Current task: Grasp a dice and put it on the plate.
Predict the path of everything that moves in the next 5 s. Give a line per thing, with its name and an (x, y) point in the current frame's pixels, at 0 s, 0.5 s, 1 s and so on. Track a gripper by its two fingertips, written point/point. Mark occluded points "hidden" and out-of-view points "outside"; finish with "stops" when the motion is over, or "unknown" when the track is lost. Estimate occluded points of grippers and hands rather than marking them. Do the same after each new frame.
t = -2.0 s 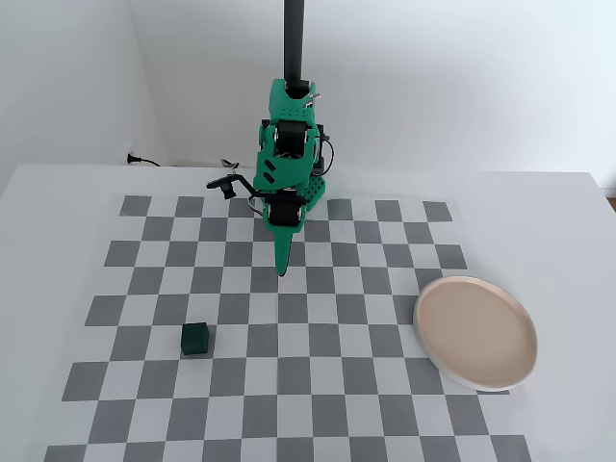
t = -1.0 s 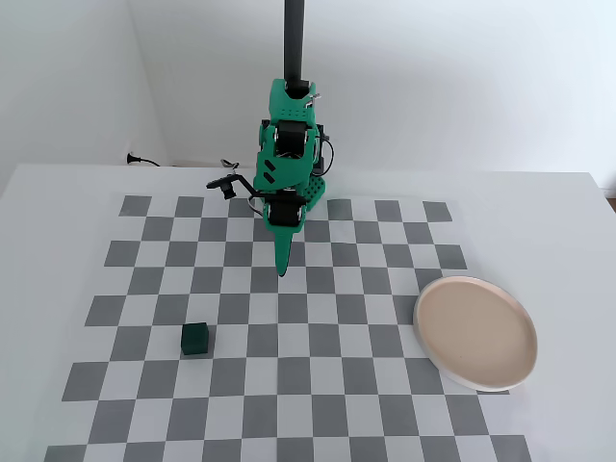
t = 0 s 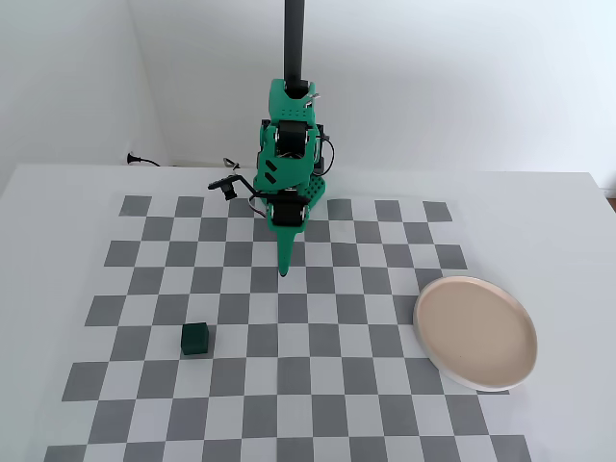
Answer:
gripper: (280, 277)/(280, 277) (268, 274)/(268, 274) (278, 278)/(278, 278) (285, 284)/(314, 285) (285, 290)/(323, 291) (258, 314)/(298, 320) (194, 326)/(236, 342) (160, 338)/(200, 359) (167, 351)/(206, 372) stops

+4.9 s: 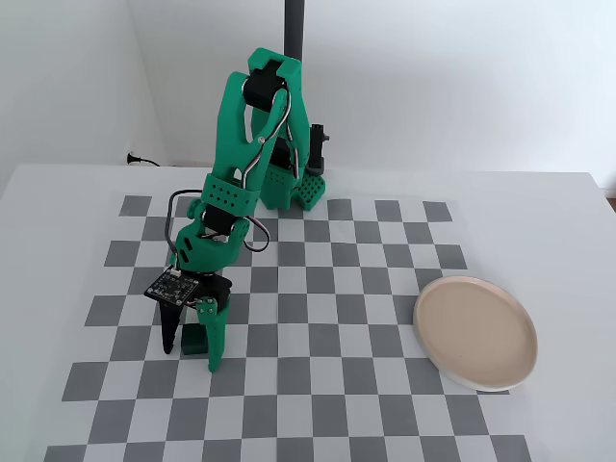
dark green cube: (194, 339) (198, 339) (199, 340) (203, 342) (229, 336) (296, 313) (359, 262) (397, 252) (438, 270) (475, 292) (481, 310)
gripper: (169, 355)/(207, 374) (187, 340)/(224, 357) (187, 340)/(214, 352) (190, 341)/(207, 349) (210, 342)/(229, 349) (283, 321)/(305, 322) (346, 274)/(367, 269) (388, 264)/(405, 255) (429, 282)/(445, 272) (463, 301)/(477, 290) (479, 330)/(494, 318)

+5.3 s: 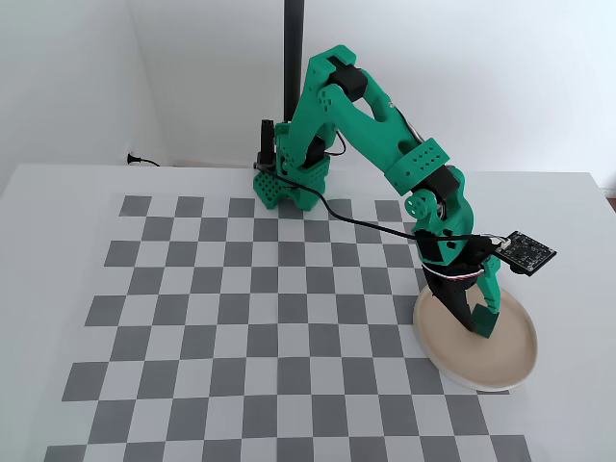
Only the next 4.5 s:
gripper: (475, 330)/(495, 315) (466, 317)/(484, 303) (433, 288)/(433, 288) (376, 269)/(376, 269) (331, 270)/(331, 270) (319, 268)/(319, 268) (305, 277)/(305, 277) (297, 281)/(297, 281) (285, 280)/(285, 280) (276, 276)/(276, 276)

